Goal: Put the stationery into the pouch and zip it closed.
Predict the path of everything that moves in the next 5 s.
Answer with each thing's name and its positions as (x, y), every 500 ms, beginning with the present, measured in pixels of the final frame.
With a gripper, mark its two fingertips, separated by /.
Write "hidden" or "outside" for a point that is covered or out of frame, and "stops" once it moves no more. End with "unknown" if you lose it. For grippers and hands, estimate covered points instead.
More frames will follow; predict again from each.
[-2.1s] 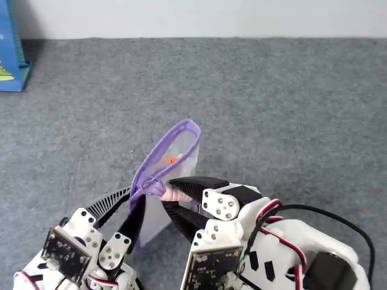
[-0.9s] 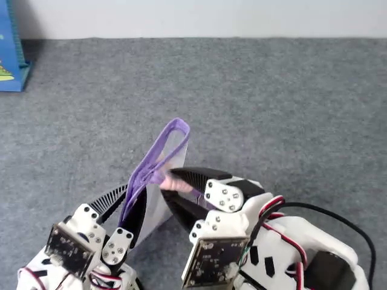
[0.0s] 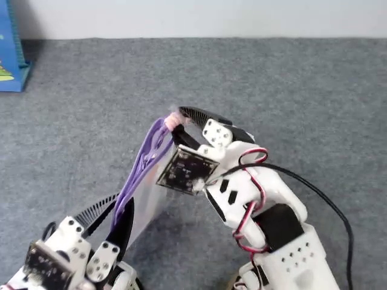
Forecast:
purple-trimmed mesh pouch: (147, 184) (172, 154) (167, 152) (179, 181) (188, 195) (183, 195) (179, 196) (171, 187) (182, 172) (194, 173) (191, 190)
left gripper: (124, 193)/(133, 197) (107, 205)/(111, 207) (105, 206)/(115, 210) (118, 196)/(155, 217) (122, 183)/(164, 208) (118, 165)/(159, 182) (118, 174)/(156, 195) (115, 203)/(156, 230) (111, 209)/(152, 236) (120, 200)/(159, 225) (133, 181)/(171, 201)
right gripper: (173, 125)/(179, 108) (228, 86)/(238, 76) (222, 85)/(232, 72) (193, 126)/(204, 108) (180, 153)/(190, 132) (168, 164)/(177, 142) (155, 174)/(163, 151) (154, 156)/(164, 133) (168, 125)/(179, 105) (179, 122)/(191, 102) (181, 145)/(193, 122)

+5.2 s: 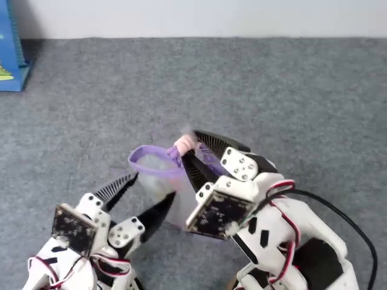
purple-trimmed mesh pouch: (190, 196) (186, 195) (174, 195) (165, 202) (165, 207) (163, 207) (163, 207) (155, 202) (148, 196) (143, 192) (142, 191)
left gripper: (138, 173)/(175, 192) (131, 163)/(168, 181) (119, 151)/(158, 165) (103, 164)/(146, 176) (99, 189)/(143, 207) (116, 215)/(161, 258) (126, 211)/(169, 255) (130, 201)/(168, 230) (128, 193)/(154, 206) (121, 193)/(132, 196) (121, 195)/(131, 197)
right gripper: (182, 154)/(193, 130) (176, 161)/(185, 138) (168, 169)/(175, 146) (160, 173)/(167, 151) (154, 175)/(161, 153) (151, 173)/(158, 152) (151, 173)/(158, 152) (156, 168)/(164, 147) (160, 164)/(169, 143) (171, 155)/(180, 135) (196, 131)/(205, 114)

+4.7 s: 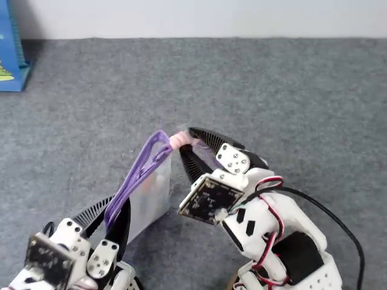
purple-trimmed mesh pouch: (140, 191) (144, 191) (140, 191) (138, 199) (125, 181) (97, 192) (88, 218) (90, 222) stops
left gripper: (120, 195)/(129, 198) (122, 195)/(132, 197) (117, 198)/(128, 200) (101, 184)/(154, 198) (97, 150)/(146, 157) (47, 138)/(101, 129) (40, 140)/(93, 129) (78, 154)/(84, 151) (102, 167)/(107, 168) (106, 175)/(111, 176) (113, 173)/(118, 174)
right gripper: (181, 147)/(189, 129) (206, 121)/(216, 105) (238, 109)/(249, 98) (241, 132)/(283, 104) (233, 152)/(275, 120) (235, 149)/(275, 126) (235, 153)/(265, 133) (235, 164)/(246, 158) (241, 180)/(246, 180) (247, 188)/(252, 187) (242, 195)/(247, 195)

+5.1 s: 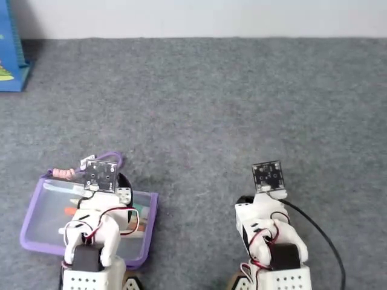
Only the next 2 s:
left gripper: (115, 172)/(120, 173) (115, 193)/(120, 193) stops
right gripper: (241, 197)/(246, 196) (242, 210)/(247, 210) stops

